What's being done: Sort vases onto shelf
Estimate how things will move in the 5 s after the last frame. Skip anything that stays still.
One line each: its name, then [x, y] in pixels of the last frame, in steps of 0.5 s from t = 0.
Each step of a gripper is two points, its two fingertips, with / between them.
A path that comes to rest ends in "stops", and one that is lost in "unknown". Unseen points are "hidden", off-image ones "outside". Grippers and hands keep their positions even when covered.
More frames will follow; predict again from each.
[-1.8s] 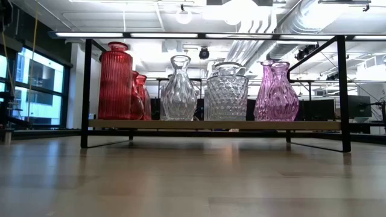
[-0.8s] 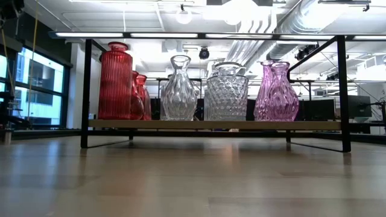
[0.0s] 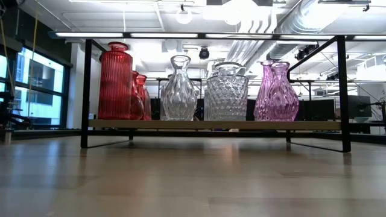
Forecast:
pink ribbed glass bottle vase: hidden hidden hidden hidden hidden hidden hidden hidden [41, 86] [137, 90] [232, 94]
robot's left gripper: outside outside outside outside outside outside outside outside [38, 13]/[35, 9] [156, 12]/[155, 9] [219, 27]/[220, 24]

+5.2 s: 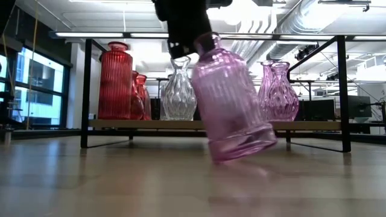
pink ribbed glass bottle vase: [231, 101] [205, 98] [230, 74] [197, 104] [195, 104] stops
robot's left gripper: [214, 42]/[214, 39] [192, 37]/[193, 33] [215, 17]/[216, 8] [195, 35]/[196, 28] [195, 22]/[196, 14] outside outside outside outside stops
robot's right gripper: outside outside outside outside outside outside outside outside/[197, 23] [193, 12]/[190, 33] [204, 35]/[200, 54] [200, 35]/[198, 54]

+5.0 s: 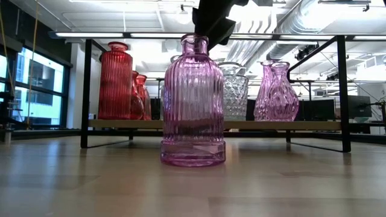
pink ribbed glass bottle vase: [194, 104] [192, 104] [182, 104] [180, 101] [195, 101] [184, 94] [183, 98] [185, 105] stops
robot's right gripper: [200, 35]/[198, 54] [195, 35]/[194, 56] [186, 56]/[188, 74] [190, 59]/[192, 74] [222, 53]/[223, 66] [191, 39]/[197, 56] [185, 33]/[194, 51] [191, 42]/[201, 58] [214, 33]/[221, 51] [179, 12]/[185, 31] [179, 15]/[185, 34]

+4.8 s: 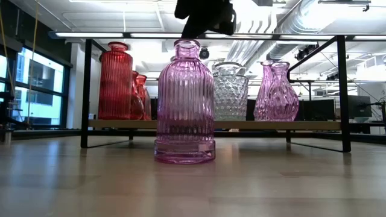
pink ribbed glass bottle vase: [185, 105] [186, 105] [192, 106] [220, 106] [248, 106] [278, 105] [313, 105] [315, 95] [305, 80] [292, 75] [288, 79]
robot's right gripper: [180, 18]/[185, 36] [180, 25]/[185, 43] [187, 47]/[192, 60] [206, 64]/[211, 73] [244, 66]/[247, 75] [281, 68]/[280, 72] [307, 55]/[307, 55] [311, 46]/[311, 46] [296, 33]/[296, 34] [288, 40]/[288, 40] [287, 48]/[287, 48]

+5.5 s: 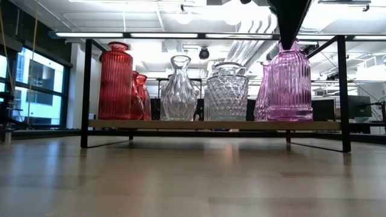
robot's right gripper: [287, 51]/[287, 52] [290, 54]/[290, 54] [284, 57]/[285, 57] [283, 57]/[284, 57] [283, 57]/[284, 57] [285, 48]/[287, 49] [283, 49]/[285, 50] [286, 48]/[287, 49] [286, 48]/[288, 49] [267, 28]/[269, 30] outside

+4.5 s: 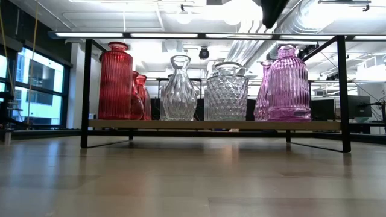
robot's left gripper: outside outside outside outside [76, 16]/[74, 9] outside [96, 28]/[97, 23] [119, 49]/[120, 44] [110, 31]/[110, 27] [96, 46]/[97, 43] [91, 46]/[92, 44]
robot's right gripper: [267, 28]/[269, 30] outside outside outside outside outside [305, 22]/[305, 26] [306, 14]/[305, 19] [306, 23]/[306, 27] [297, 47]/[296, 52] [296, 50]/[296, 53]

